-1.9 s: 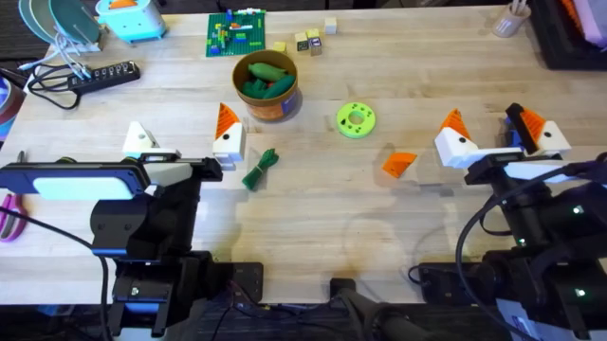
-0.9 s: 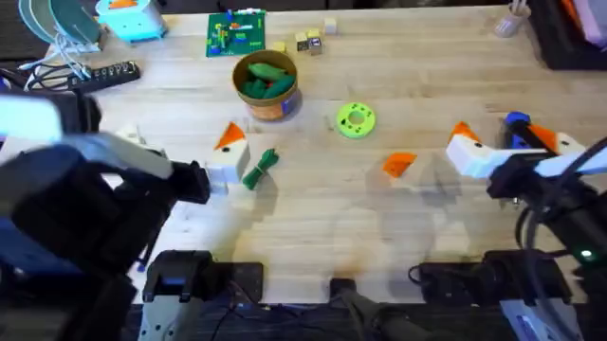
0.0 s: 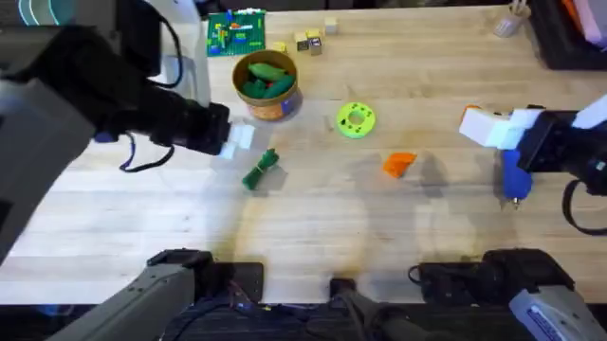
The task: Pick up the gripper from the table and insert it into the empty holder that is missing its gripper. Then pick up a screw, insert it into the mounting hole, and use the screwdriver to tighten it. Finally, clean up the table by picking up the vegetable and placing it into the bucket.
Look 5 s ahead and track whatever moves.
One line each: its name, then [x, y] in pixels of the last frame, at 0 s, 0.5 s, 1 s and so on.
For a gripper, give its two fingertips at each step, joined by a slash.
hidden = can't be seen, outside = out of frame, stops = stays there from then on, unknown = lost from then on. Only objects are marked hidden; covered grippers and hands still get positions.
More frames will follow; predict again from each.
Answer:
left gripper: [192, 131]/[250, 140] [225, 134]/[273, 161] [221, 69]/[309, 105] [199, 0]/[315, 62] [204, 11]/[317, 70] [225, 65]/[321, 121] [234, 108]/[319, 153] [244, 121]/[320, 161] [246, 122]/[321, 162] [253, 128]/[325, 168] [258, 133]/[328, 172]
right gripper: [468, 107]/[530, 107] [468, 107]/[530, 107] [468, 107]/[530, 107] [468, 107]/[530, 107] [468, 107]/[530, 107] [468, 107]/[530, 107] [468, 107]/[530, 107] [468, 107]/[530, 107] [466, 108]/[528, 108] [460, 113]/[519, 110] [448, 122]/[500, 118]

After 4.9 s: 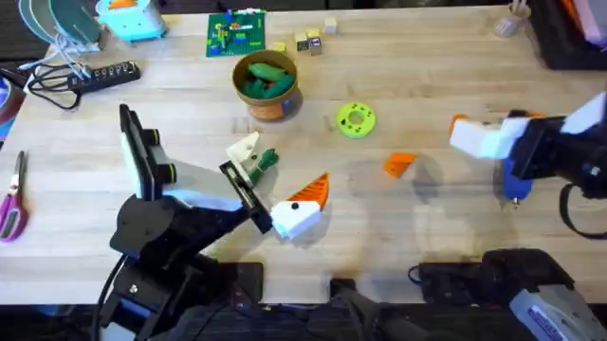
orange gripper finger piece: [398, 164] [398, 163] [398, 158] [400, 116] [327, 114] [288, 143] [279, 144] [271, 145] [265, 146] stops
right gripper: [455, 117]/[512, 113] [420, 145]/[453, 137] [393, 163]/[407, 152] [399, 119]/[409, 110] [329, 107]/[340, 120] [295, 133]/[307, 146] [285, 133]/[298, 146] [276, 133]/[289, 147] [268, 135]/[280, 148] [261, 134]/[272, 148] [259, 134]/[270, 147]

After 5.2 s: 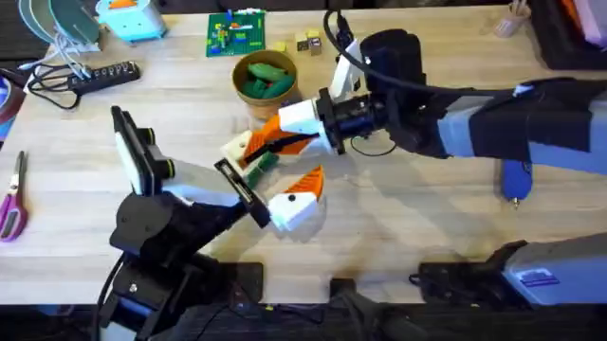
orange gripper finger piece: [262, 145] [272, 151] stops
left gripper: [251, 131]/[322, 165] [299, 143]/[332, 182] stops
right gripper: [260, 134]/[271, 148] [257, 134]/[275, 156] [291, 88]/[306, 114] [320, 89]/[341, 103] [331, 113]/[355, 111] [330, 132]/[352, 117] [331, 140]/[350, 120] [336, 133]/[346, 123] [331, 119]/[335, 115] [318, 103]/[322, 99] [297, 119]/[302, 116]

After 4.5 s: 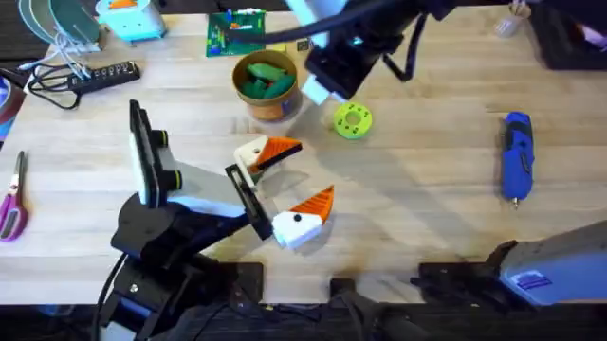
right gripper: [318, 103]/[322, 99] [297, 119]/[302, 116] [277, 135]/[281, 132] [256, 152]/[261, 148] [255, 153]/[259, 149] [253, 154]/[260, 148] [255, 155]/[268, 142] [257, 155]/[277, 134] [269, 151]/[295, 125] [325, 133]/[349, 111] [366, 129]/[384, 105]

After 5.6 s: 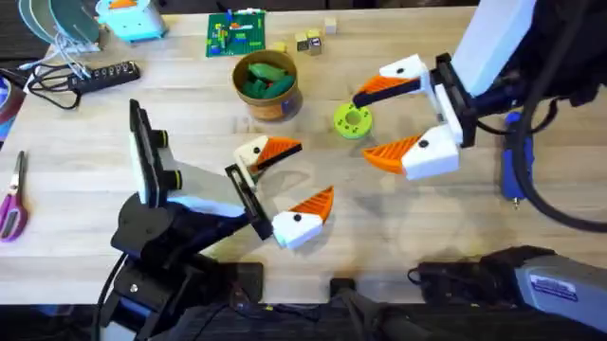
orange gripper finger piece: [275, 152] [289, 170] stops
small black screw: [257, 151] [269, 171] stops
blue electric screwdriver: [517, 157] [517, 157] [517, 157] [517, 157] [517, 157] [517, 157] [517, 157] [517, 157] [518, 158] [510, 123] [500, 79]
left gripper: [302, 145]/[333, 185] [315, 161]/[317, 164] stops
right gripper: [362, 152]/[354, 101] [357, 154]/[345, 105] [357, 144]/[353, 99] [443, 92]/[485, 95] [508, 117]/[565, 116] [500, 136]/[555, 145] [489, 141]/[534, 148] [492, 138]/[533, 145] [498, 138]/[531, 142] [496, 102]/[527, 105] [493, 56]/[521, 59]

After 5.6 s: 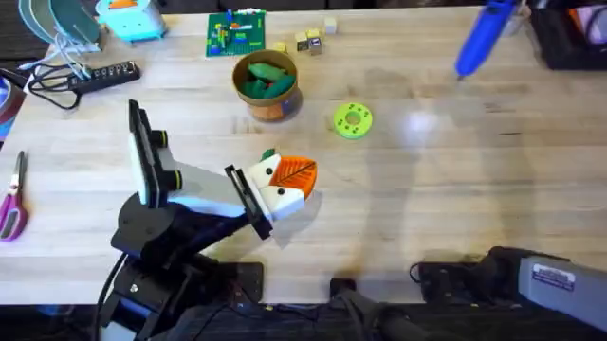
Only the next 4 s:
blue electric screwdriver: [487, 27] [375, 25] [320, 49] [293, 69] [280, 72] [266, 75] [261, 81] [259, 76] [259, 68]
right gripper: [489, 2]/[515, 5] outside [312, 16]/[331, 1] [276, 44]/[298, 9] [260, 58]/[284, 23] [243, 72]/[270, 37] [237, 76]/[266, 45] [236, 70]/[266, 37] [235, 63]/[266, 27]

